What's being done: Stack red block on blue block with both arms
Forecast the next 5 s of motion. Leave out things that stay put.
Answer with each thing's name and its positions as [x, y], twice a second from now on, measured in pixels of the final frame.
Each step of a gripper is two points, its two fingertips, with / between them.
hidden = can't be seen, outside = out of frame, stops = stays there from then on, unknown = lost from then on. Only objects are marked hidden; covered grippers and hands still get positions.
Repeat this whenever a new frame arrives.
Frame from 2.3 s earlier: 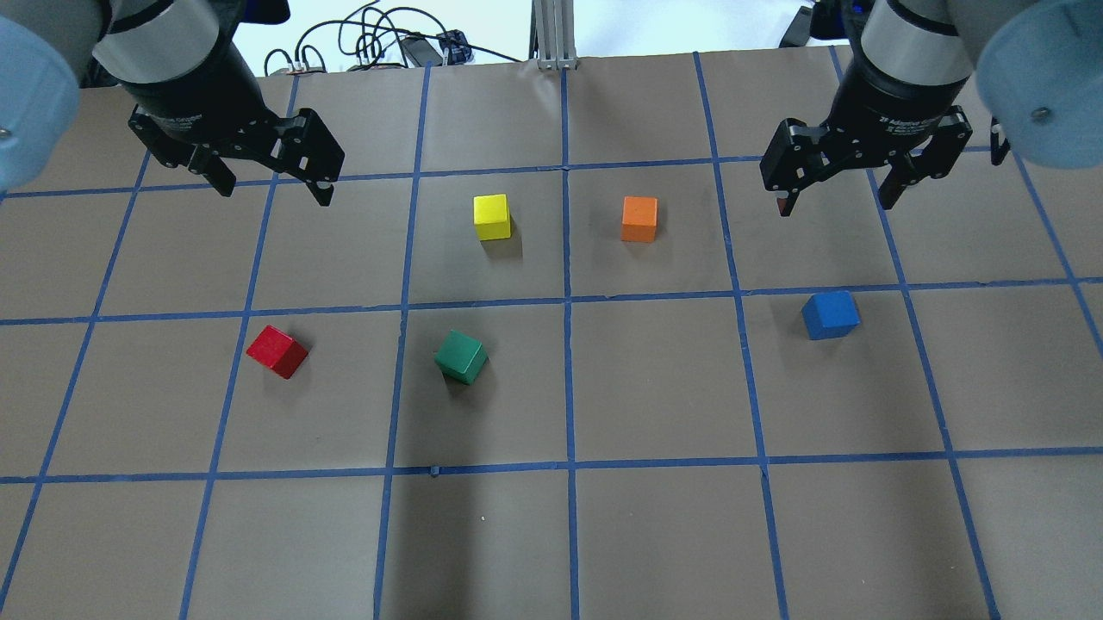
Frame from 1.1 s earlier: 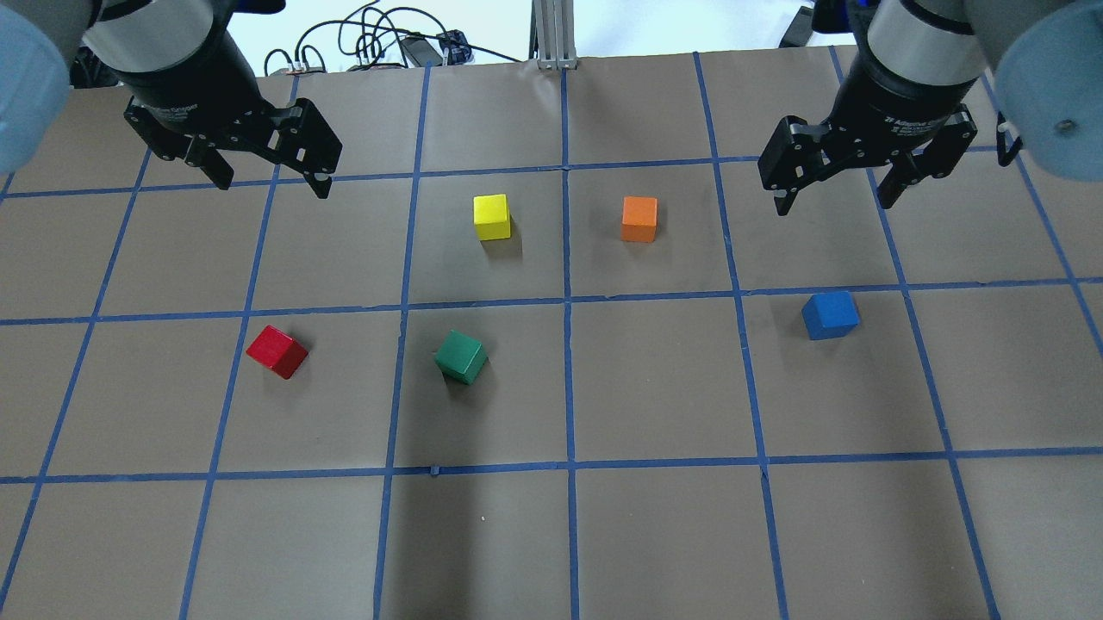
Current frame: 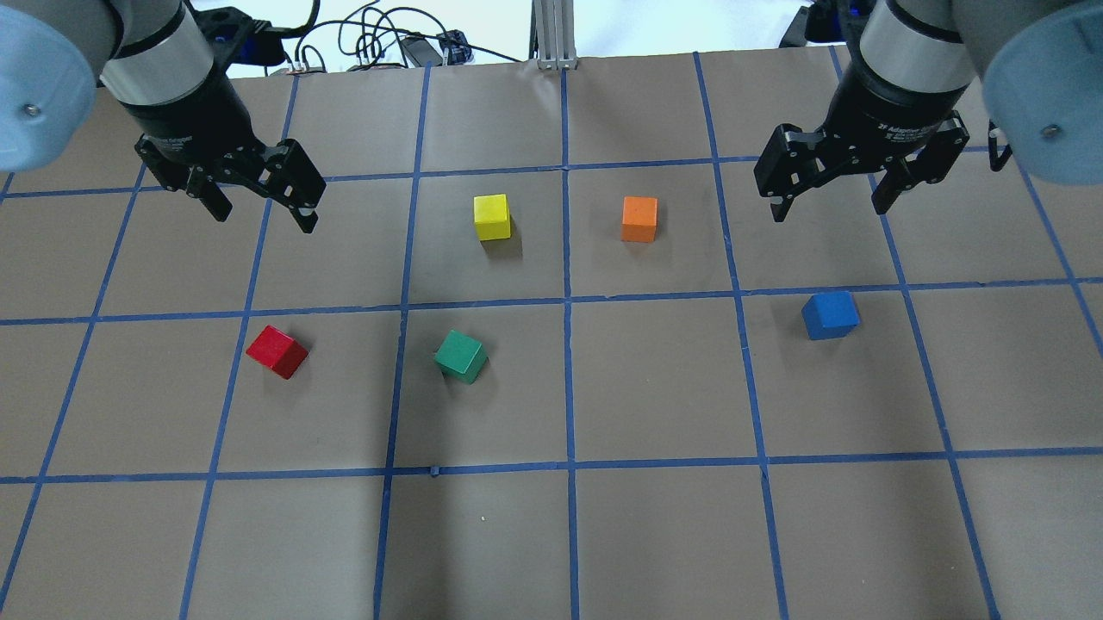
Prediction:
red block: [278, 351] [278, 351] [278, 351] [278, 351] [278, 351] [278, 353] [308, 322] [342, 289] [429, 284] [518, 280] [555, 275]
robot's left gripper: [229, 216]/[309, 225] [220, 270]/[287, 281] [229, 323]/[288, 336] [246, 340]/[299, 358] [252, 338]/[302, 360] [260, 344]/[307, 365] [270, 334]/[300, 346] [325, 287]/[359, 294] [452, 260]/[489, 264] [515, 274]/[551, 275] [539, 275]/[574, 275]

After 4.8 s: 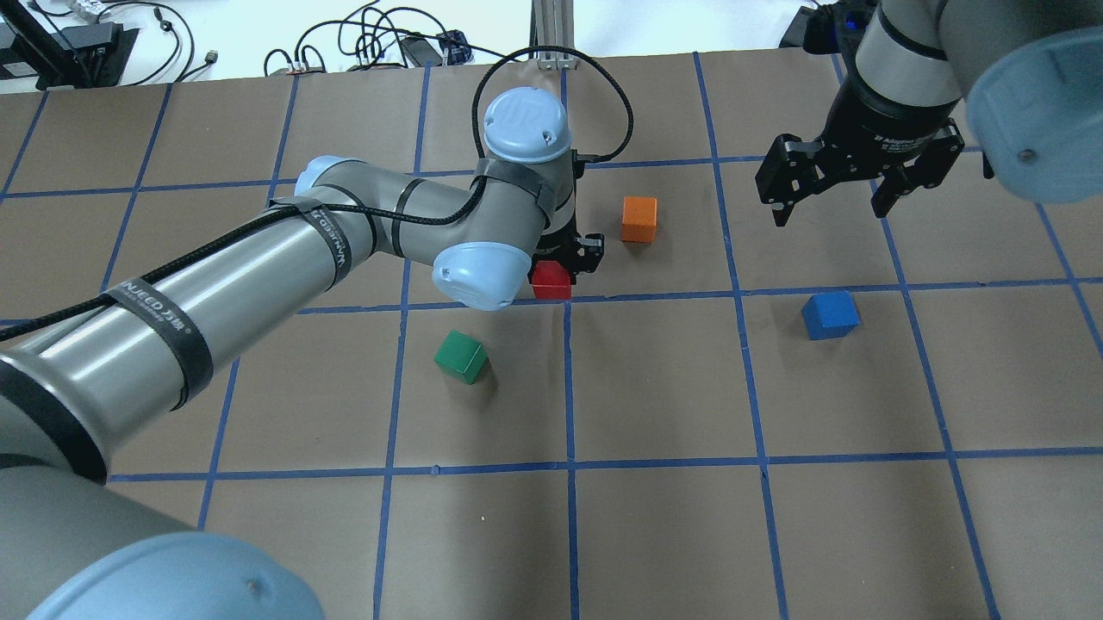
red block: [551, 277] [559, 271] [564, 267] [564, 267] [564, 267] [564, 267] [564, 267] [564, 267] [564, 267] [562, 267] [595, 242]
robot's left gripper: [533, 276]/[569, 276] [542, 271]/[577, 271] [509, 245]/[569, 243] [426, 196]/[493, 192] [302, 165]/[381, 169] [240, 172]/[325, 180] [210, 193]/[299, 194] stops
robot's right gripper: [782, 218]/[873, 210] [781, 224]/[872, 217] [788, 227]/[878, 218] [802, 230]/[893, 220] [728, 210]/[810, 205] [622, 219]/[692, 222] [571, 232]/[635, 238] [541, 245]/[602, 249] [537, 259]/[595, 261] [543, 267]/[584, 269] [550, 235]/[586, 238]

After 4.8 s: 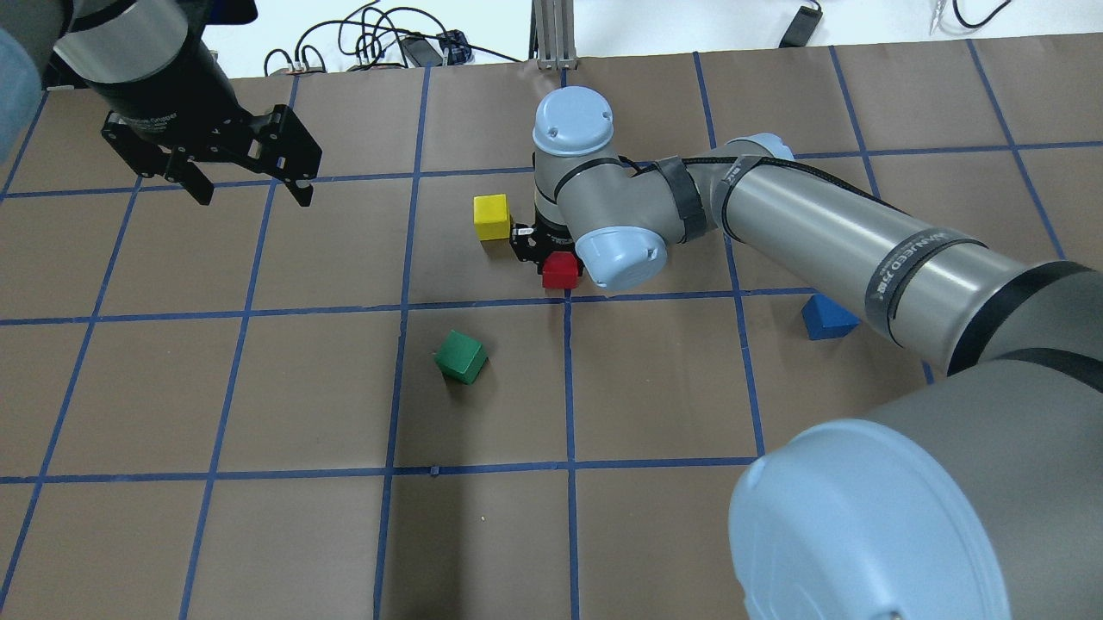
red block: [560, 267] [642, 207] [736, 171] [819, 194] [842, 221] [844, 247] [846, 271] [845, 282] [845, 293] stops
robot's right gripper: [546, 260]/[580, 262] [585, 194]/[624, 198] [718, 166]/[763, 169] [809, 195]/[852, 195] [819, 223]/[859, 221] [816, 252]/[854, 248] [827, 272]/[865, 267] [827, 287]/[865, 281] [825, 294]/[864, 288] stops

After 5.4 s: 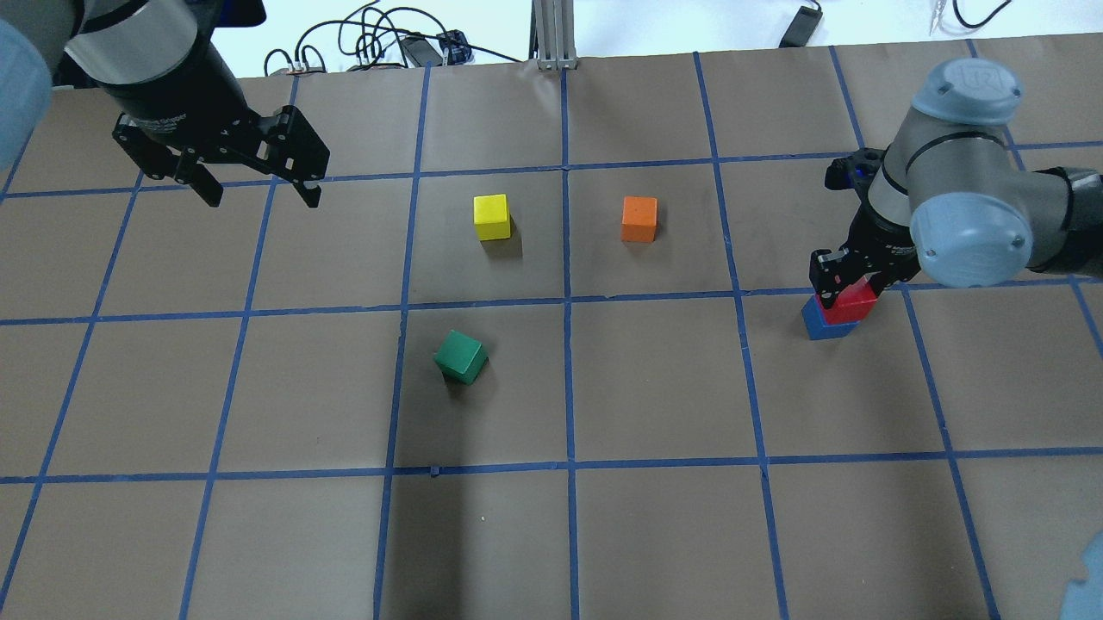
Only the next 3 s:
robot's right gripper: [828, 300]/[868, 294] [827, 294]/[894, 284] [846, 243]/[923, 236] [798, 179]/[887, 175] [751, 180]/[843, 178] [742, 206]/[834, 206] [753, 237]/[844, 234]

